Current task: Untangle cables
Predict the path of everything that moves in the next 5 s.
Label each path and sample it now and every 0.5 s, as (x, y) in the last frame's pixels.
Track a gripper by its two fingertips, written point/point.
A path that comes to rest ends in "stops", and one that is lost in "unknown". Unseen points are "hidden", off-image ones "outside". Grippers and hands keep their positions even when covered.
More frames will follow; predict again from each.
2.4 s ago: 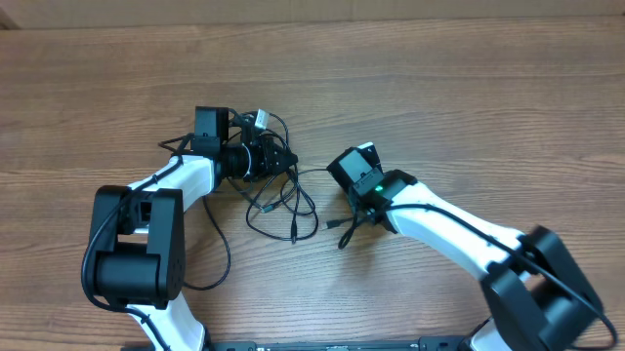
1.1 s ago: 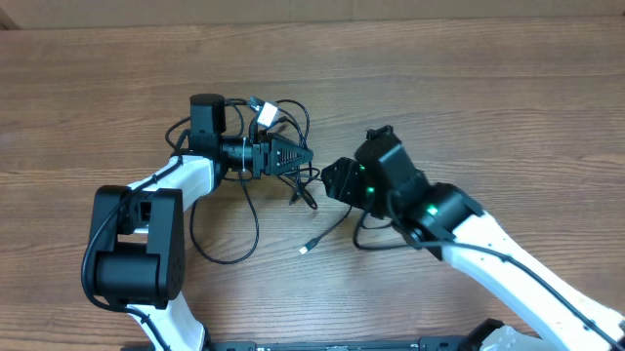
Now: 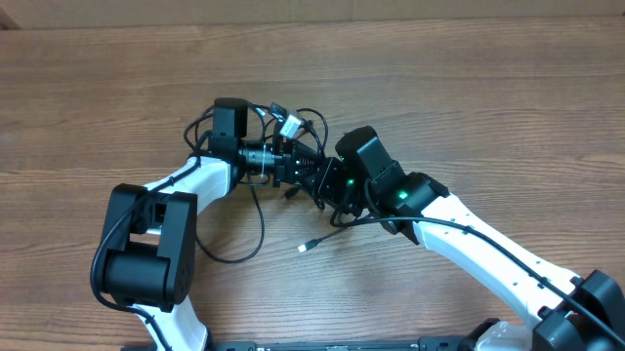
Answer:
black cable with silver plugs: (254, 185) (254, 182) (254, 179) (253, 179) (253, 178) (253, 178) (253, 178) (250, 178) (246, 178) stops
black USB cable: (312, 164) (311, 158) (311, 154) (310, 154) (309, 153) (309, 153) (309, 153) (304, 155) (299, 157) (303, 159) (308, 160)
black cable with silver USB tip: (320, 193) (320, 189) (319, 187) stops
robot's left gripper: (328, 163)/(328, 164) (325, 144)/(325, 144) (325, 142)/(325, 142) (324, 141)/(324, 141) (323, 141)/(323, 141) (323, 141)/(323, 141) (323, 141)/(323, 141) (323, 141)/(323, 141) (314, 138)/(314, 138) (291, 133)/(291, 133) (291, 134)/(291, 134)
robot's right gripper: (304, 181)/(317, 190) (306, 171)/(314, 181) (312, 162)/(318, 174) (307, 159)/(311, 171) (309, 161)/(312, 169) (304, 160)/(307, 168) (305, 160)/(307, 168) (308, 171)/(308, 172) (322, 194)/(322, 194) (371, 221)/(371, 221) (407, 221)/(411, 224)

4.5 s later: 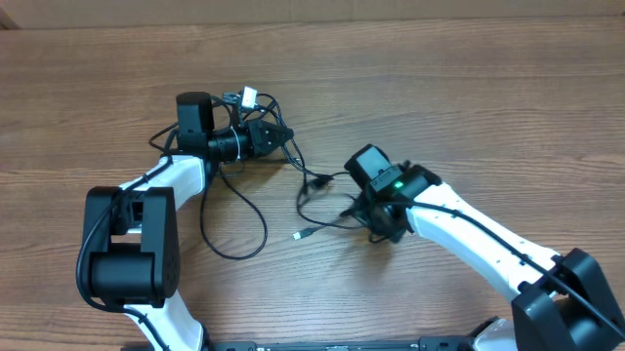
black USB cable: (303, 159) (308, 160) (312, 162) (316, 166) (318, 170) (318, 170) (313, 176) stops
black cable with silver USB tip: (312, 185) (314, 186) (315, 187) (314, 186) (312, 185) (312, 185) (308, 186) stops
robot's right gripper: (371, 221)/(371, 221) (407, 221)/(411, 224) (389, 198)/(406, 211) (345, 179)/(380, 199) (347, 176)/(384, 197) (355, 162)/(363, 166) (322, 177)/(329, 180) (297, 187)/(308, 189) (290, 181)/(302, 182) (293, 165)/(300, 165) (298, 165)/(303, 165)

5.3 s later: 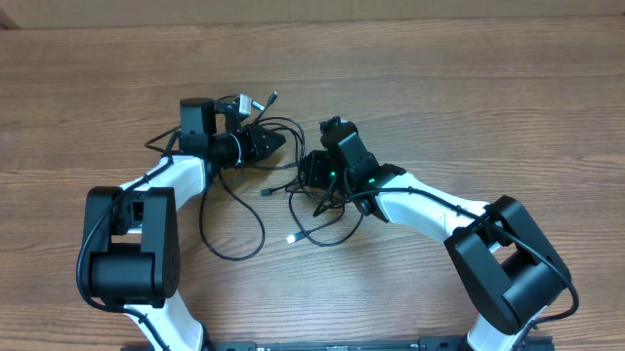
robot's right gripper: (304, 164)/(309, 165) (307, 172)/(309, 172) (307, 176)/(310, 177) (320, 170)/(325, 170) (333, 157)/(344, 159) (308, 170)/(320, 172) (319, 171)/(328, 172) (320, 167)/(329, 168) (319, 170)/(327, 171) (314, 166)/(323, 168) (323, 174)/(333, 176)

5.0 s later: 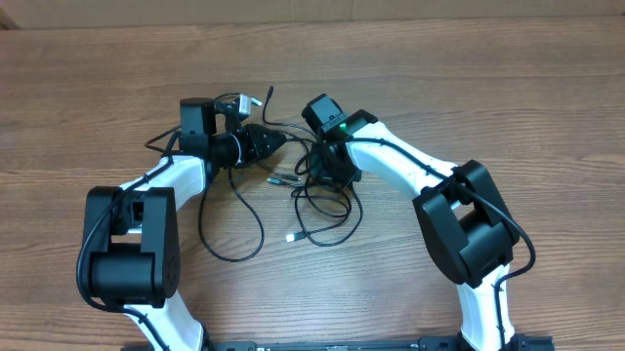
black cable with silver plugs: (243, 177) (256, 175) (275, 172) (285, 170) (285, 170) (285, 170) (285, 170) (297, 162) (333, 152) (372, 155) (388, 159)
black USB cable: (315, 179) (318, 179) (319, 179) (319, 179) (319, 179) (319, 179) (319, 179) (320, 180) (335, 177) (366, 171) (379, 172)
black cable with silver USB tip: (307, 186) (308, 185) (309, 184) (309, 184) (309, 184) (309, 184) (309, 184) (311, 186) (329, 188) (356, 185) (366, 184)
robot's left gripper: (280, 141)/(284, 139) (280, 141)/(284, 138) (279, 140)/(283, 138) (270, 145)/(277, 141) (218, 179)/(242, 165) (153, 197)/(153, 197) (154, 208)/(158, 203) (157, 209)/(159, 206) (189, 196)/(191, 195) (233, 183)/(238, 181) (249, 186)/(258, 184)
robot's right gripper: (323, 174)/(333, 176) (352, 159)/(361, 161) (397, 152)/(407, 154) (391, 127)/(415, 133) (333, 110)/(368, 121) (240, 152)/(246, 151) (203, 201)/(203, 201) (227, 200)/(227, 200) (305, 157)/(306, 157) (359, 165)/(359, 165) (377, 148)/(377, 148)

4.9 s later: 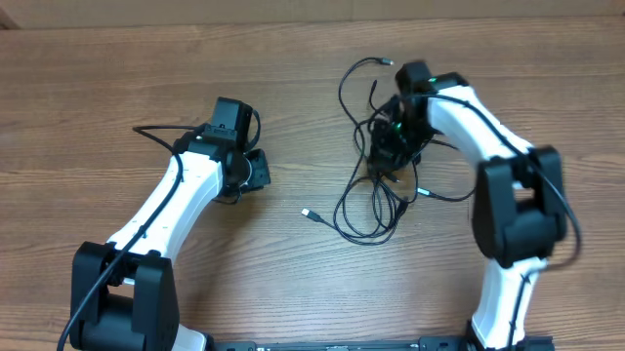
black cable with silver USB tip: (365, 184) (367, 184) (367, 184) (367, 184) (367, 184) (367, 184) (368, 184) (366, 175) (361, 160) (356, 153) (347, 144)
robot's left gripper: (250, 182)/(257, 180) (255, 196)/(271, 194) (303, 189)/(331, 191) (332, 173)/(363, 177) (346, 171)/(370, 170) (355, 176)/(370, 176) (363, 177)/(373, 176) (366, 161)/(366, 161) (363, 115)/(363, 115) (333, 119)/(333, 119) (320, 98)/(320, 98)
robot's right gripper: (371, 161)/(371, 161) (426, 124)/(450, 137) (421, 169)/(449, 185) (390, 181)/(416, 193) (390, 180)/(417, 193) (389, 179)/(417, 192) (389, 180)/(416, 193) (389, 180)/(416, 192) (392, 182)/(415, 192) (397, 150)/(424, 163) (389, 135)/(400, 141)

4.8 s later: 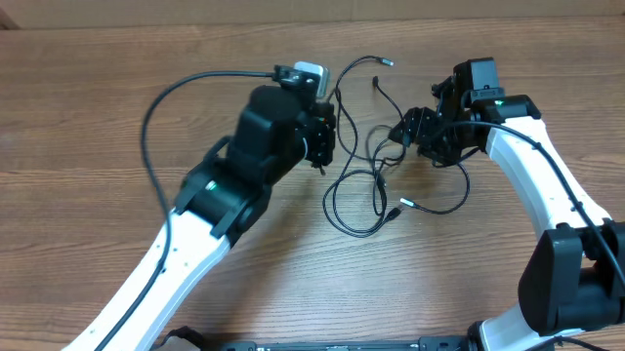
black cable with silver plugs: (383, 156) (381, 157) (379, 158) (327, 166) stops
black USB cable: (371, 168) (368, 170) (363, 175) (294, 187) (288, 188) stops
black cable with silver USB tip: (355, 148) (335, 138) (269, 132) (200, 180) (207, 180) (225, 183) (232, 189) (222, 195) (224, 193) stops
robot's left gripper: (329, 107)/(329, 107) (306, 93)/(307, 93) (162, 83)/(162, 83) (51, 117)/(51, 117) (77, 104)/(77, 104) (155, 100)/(155, 100) (171, 114)/(171, 114) (174, 150)/(186, 143) (187, 139)/(220, 125) (284, 180)/(298, 183) (296, 205)/(312, 210)
robot's right gripper: (391, 136)/(415, 149) (378, 152)/(380, 153) (385, 160)/(388, 161) (385, 169)/(395, 174) (346, 170)/(357, 175) (344, 175)/(353, 180) (352, 181)/(360, 186) (356, 179)/(366, 185) (351, 175)/(370, 185) (346, 170)/(374, 185) (348, 169)/(376, 185)

